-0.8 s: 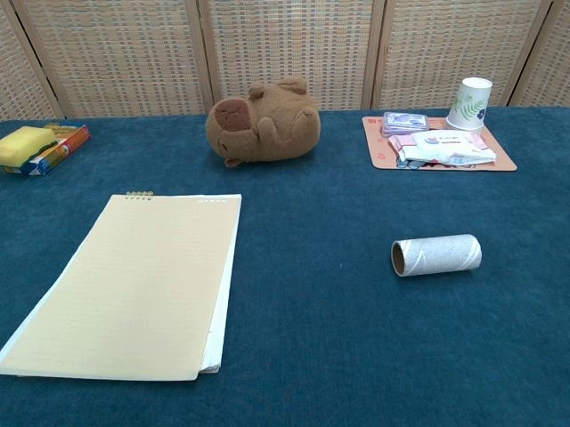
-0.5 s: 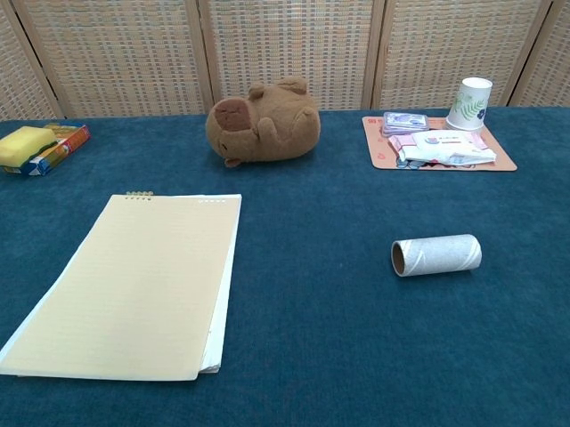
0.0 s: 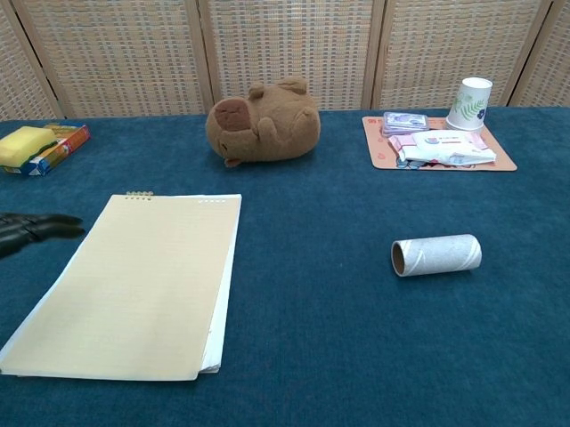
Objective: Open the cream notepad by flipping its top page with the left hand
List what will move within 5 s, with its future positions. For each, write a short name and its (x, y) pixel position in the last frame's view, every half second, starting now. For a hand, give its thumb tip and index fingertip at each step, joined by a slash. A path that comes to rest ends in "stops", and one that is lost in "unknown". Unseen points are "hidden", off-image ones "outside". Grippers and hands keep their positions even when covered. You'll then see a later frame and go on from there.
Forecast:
cream spiral notepad: (137, 285) (137, 285) (137, 285) (139, 282) (140, 278) (147, 266) (151, 259) (152, 257) (152, 263) (149, 297) (139, 309)
black and silver robot hand: (0, 342)/(85, 232) (61, 396)/(145, 277) (76, 388)/(153, 278) (86, 376)/(158, 276) (94, 368)/(160, 274) (101, 340)/(161, 263) (108, 306)/(164, 241) (117, 280)/(169, 215) (120, 271)/(154, 235) (92, 295)/(104, 296) (58, 265)/(72, 263)

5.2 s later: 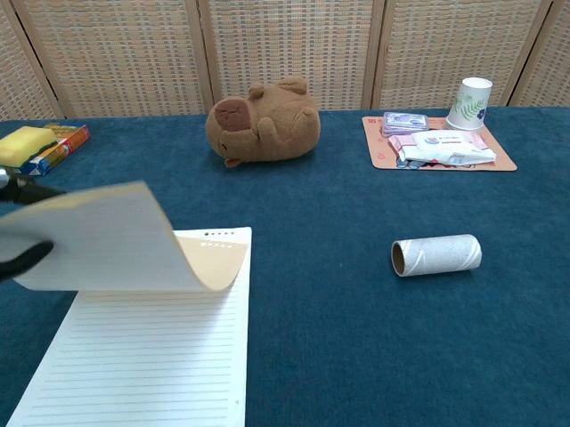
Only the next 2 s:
cream spiral notepad: (136, 307) (142, 236) (155, 245) (158, 276) (158, 276)
black and silver robot hand: (51, 244)/(64, 240) (90, 83)/(101, 79) (145, 75)/(152, 57) (151, 104)/(161, 19) (65, 101)/(48, 4)

